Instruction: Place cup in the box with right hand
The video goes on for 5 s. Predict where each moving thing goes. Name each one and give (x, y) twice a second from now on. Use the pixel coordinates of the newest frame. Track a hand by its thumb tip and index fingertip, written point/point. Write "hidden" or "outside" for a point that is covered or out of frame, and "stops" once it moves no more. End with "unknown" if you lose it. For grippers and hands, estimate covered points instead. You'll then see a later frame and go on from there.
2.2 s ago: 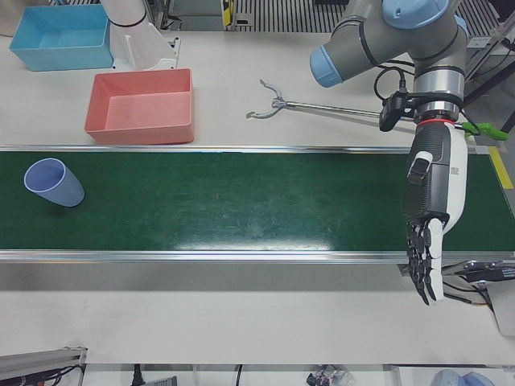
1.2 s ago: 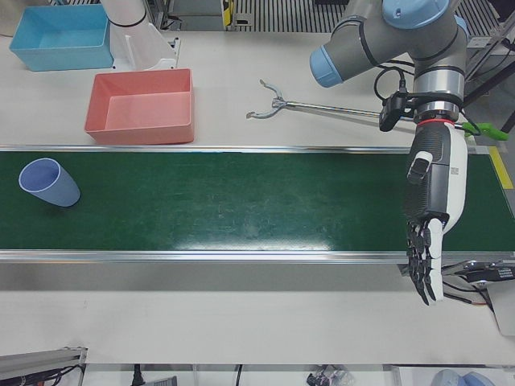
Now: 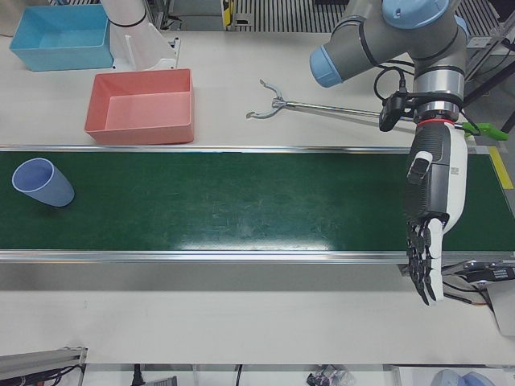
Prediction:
blue plastic cup: (43, 183) (40, 183) (38, 183) (36, 183) (33, 183) (30, 183) (28, 183) (26, 183) (24, 183) (22, 183) (20, 183)

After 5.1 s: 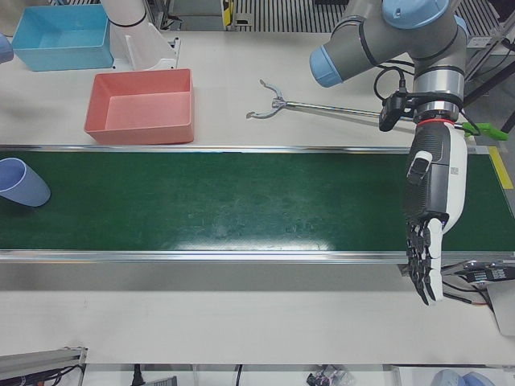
blue plastic cup: (19, 183) (17, 183) (16, 183) (14, 183) (12, 183) (10, 183) (9, 183) (8, 183) stops

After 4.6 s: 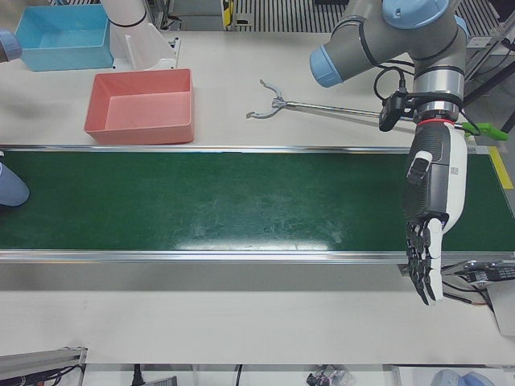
blue plastic cup: (5, 184) (4, 185) (3, 185) (2, 186) (1, 183) (1, 173) (0, 163) (7, 149) (35, 122) (63, 94) (86, 74)

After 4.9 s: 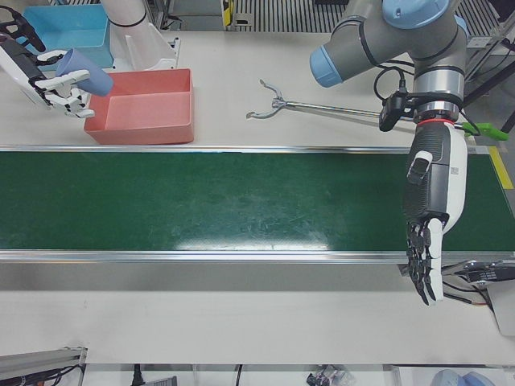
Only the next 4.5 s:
blue plastic cup: (85, 73) (90, 78) (96, 82) (101, 87) (100, 86) (126, 99) (157, 115) (173, 123) stops
left robot hand: (68, 53)/(89, 74) (76, 58)/(97, 80) (84, 62)/(106, 87) (92, 67)/(114, 93) (102, 59)/(116, 92) (100, 61)/(110, 92) (94, 65)/(103, 92) (92, 68)/(100, 92) outside outside

